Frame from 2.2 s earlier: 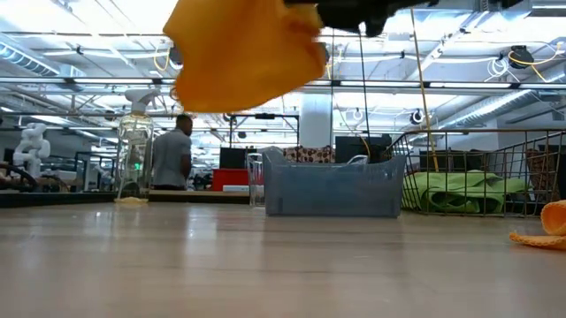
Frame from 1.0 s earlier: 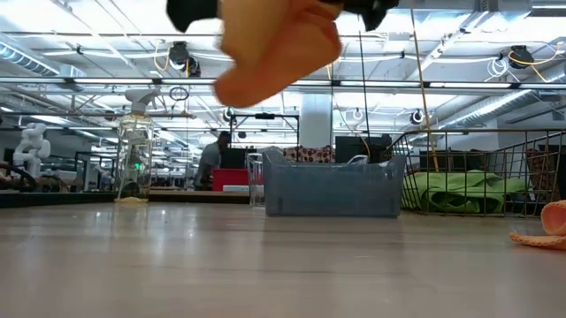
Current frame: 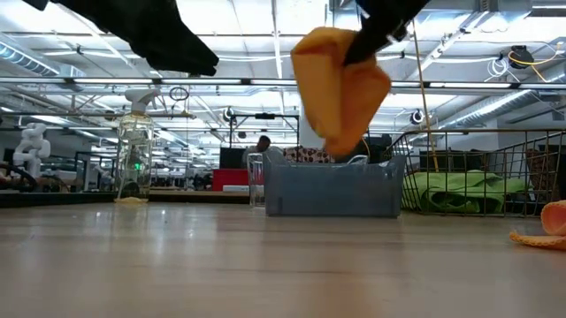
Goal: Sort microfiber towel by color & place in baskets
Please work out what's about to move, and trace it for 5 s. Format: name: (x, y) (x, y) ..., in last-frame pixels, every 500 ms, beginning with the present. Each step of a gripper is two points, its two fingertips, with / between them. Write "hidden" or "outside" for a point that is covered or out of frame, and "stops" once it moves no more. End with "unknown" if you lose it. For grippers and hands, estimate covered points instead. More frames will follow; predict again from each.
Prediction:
orange microfiber towel: (339, 87) (325, 121) (311, 155) (318, 171) (324, 187) (326, 188) (327, 185) (328, 188) stops
robot's left gripper: (215, 71)/(217, 61) (227, 81)/(229, 75) (226, 90)/(228, 83) (225, 91)/(225, 82) (224, 87)/(223, 77) (223, 88)/(221, 78) (223, 88)/(221, 78) (225, 85)/(223, 75) stops
robot's right gripper: (345, 65)/(345, 65) (319, 109)/(319, 109) (317, 135)/(317, 135) (328, 156)/(328, 156) (336, 201)/(337, 201) (334, 171)/(343, 172) (341, 156)/(349, 161) (332, 189)/(333, 189) (330, 181)/(335, 183) (299, 140)/(312, 149) (310, 176)/(312, 176)

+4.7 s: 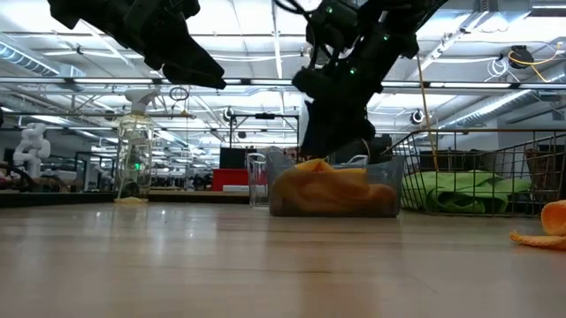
orange microfiber towel: (550, 228) (550, 228) (550, 228) (550, 228) (550, 228) (550, 228) (552, 228) (558, 230) (550, 230) (529, 228) (529, 228)
robot's left gripper: (225, 85)/(223, 74) (225, 84)/(222, 73) (218, 75)/(211, 57) (198, 55)/(184, 29) (206, 67)/(189, 38) (206, 60)/(185, 26) stops
robot's right gripper: (301, 156)/(311, 160) (313, 182)/(314, 182) (304, 121)/(307, 122) (383, 85)/(386, 89) outside outside outside outside outside outside outside

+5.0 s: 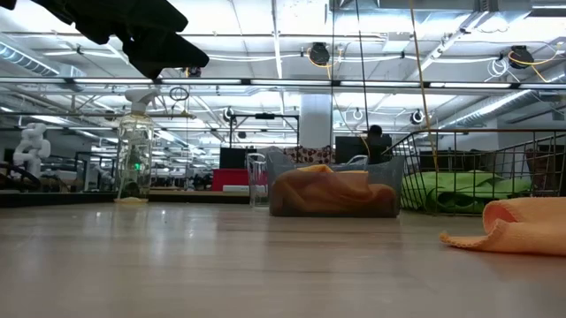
orange microfiber towel: (529, 228) (533, 228) (530, 218) (493, 166) (464, 108) (426, 70) (380, 28) (355, 28) (337, 43) (332, 74) (321, 99)
robot's left gripper: (206, 61)/(185, 27) (207, 60)/(184, 29) (212, 53)/(185, 31) (240, 46)/(228, 24) (244, 35)/(234, 2) (271, 15)/outside (276, 4)/outside (276, 5)/outside (246, 25)/outside (236, 74)/(241, 66) (211, 76)/(214, 66)
robot's right gripper: outside outside outside outside (471, 29)/(471, 29) outside outside outside outside (321, 23)/(321, 23) (309, 55)/(310, 55)

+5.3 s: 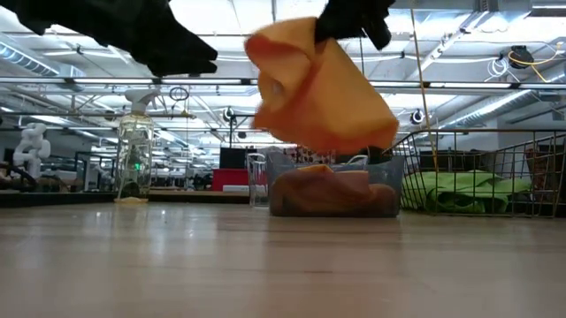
orange microfiber towel: (318, 92) (306, 79) (307, 76) (296, 72) (285, 70) (274, 67) (264, 56) (254, 45) (260, 42) (269, 41) (288, 42)
robot's left gripper: (215, 69)/(216, 57) (235, 44)/(231, 22) (260, 39)/(258, 1) (276, 19)/(275, 10) (270, 1)/outside outside outside outside outside outside (255, 12)/outside
robot's right gripper: (306, 45)/(307, 46) (298, 28)/(298, 28) (297, 21)/(297, 21) (286, 9)/(287, 10) (333, 17)/(338, 36) (303, 38)/(313, 64) (297, 56)/(297, 57) outside outside/(274, 8) outside outside

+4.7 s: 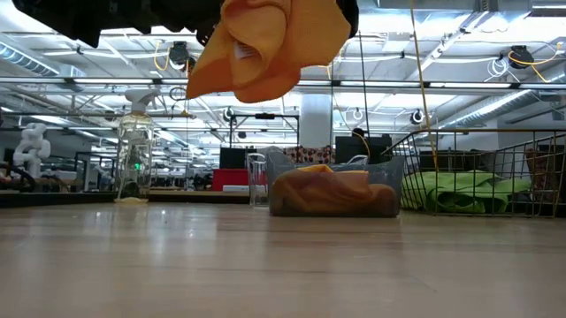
orange microfiber towel: (271, 41) (299, 42) (343, 74) (346, 111) (338, 148) (341, 167) (342, 165) (341, 149) (343, 140) (346, 132) (353, 130)
robot's left gripper: outside (255, 43)/(243, 17) (219, 70)/(214, 52) (213, 77)/(211, 61) stops
robot's right gripper: outside outside (331, 25)/(331, 26) (327, 71)/(327, 71) (310, 132)/(310, 133) (307, 179)/(308, 179) (300, 178)/(306, 179) (310, 131)/(328, 138) (320, 110)/(337, 120) (316, 88)/(331, 98) (331, 86)/(345, 95)

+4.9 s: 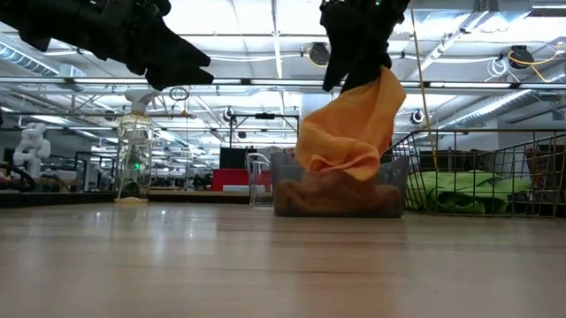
orange microfiber towel: (350, 131) (364, 126) (348, 132) (346, 141) (344, 150) (341, 159) stops
robot's right gripper: (324, 90)/(340, 99) (331, 76)/(337, 81) (293, 84)/(293, 88) (288, 75)/(291, 81) (334, 107)/(335, 107) (335, 155)/(335, 155) (341, 181)/(341, 181) (336, 159)/(336, 159) (332, 135)/(333, 130) (332, 176)/(327, 156) (329, 164)/(329, 163)

